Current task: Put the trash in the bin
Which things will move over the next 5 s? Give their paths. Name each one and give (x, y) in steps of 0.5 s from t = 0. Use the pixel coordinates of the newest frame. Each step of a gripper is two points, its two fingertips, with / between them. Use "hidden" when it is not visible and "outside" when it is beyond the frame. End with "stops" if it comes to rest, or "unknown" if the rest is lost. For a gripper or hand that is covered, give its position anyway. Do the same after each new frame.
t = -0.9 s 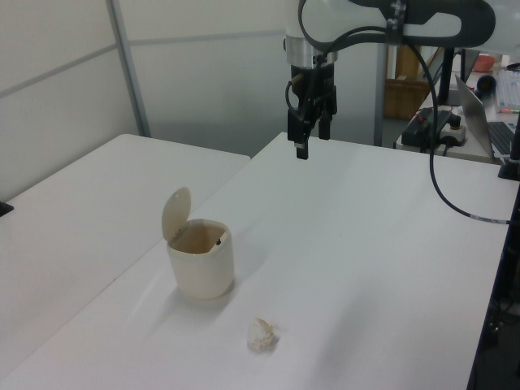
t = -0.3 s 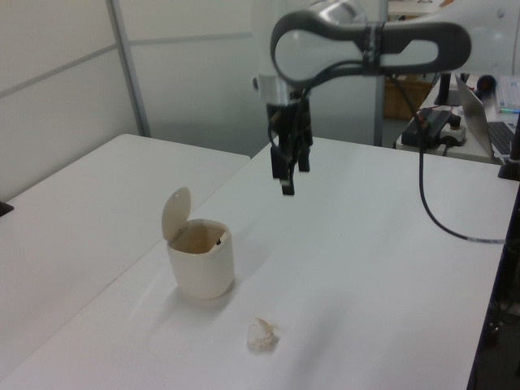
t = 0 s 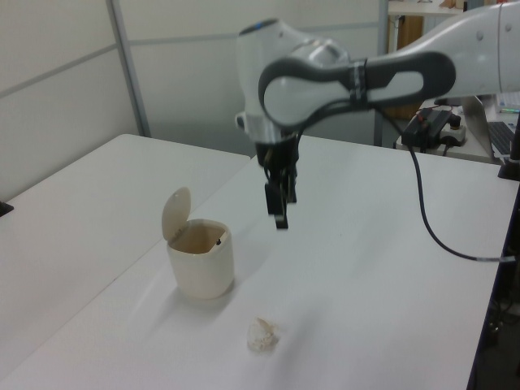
crumpled white paper ball: (262, 335) (262, 335) (262, 333) (244, 304) (213, 247) (199, 257) stops
gripper: (291, 205)/(282, 228) (271, 291)/(267, 321) (265, 323)/(262, 351) (249, 305)/(247, 319) (216, 230)/(211, 241) (209, 214)/(196, 232) (241, 211)/(224, 236) (293, 184)/(273, 209) (314, 153)/(291, 175) stops

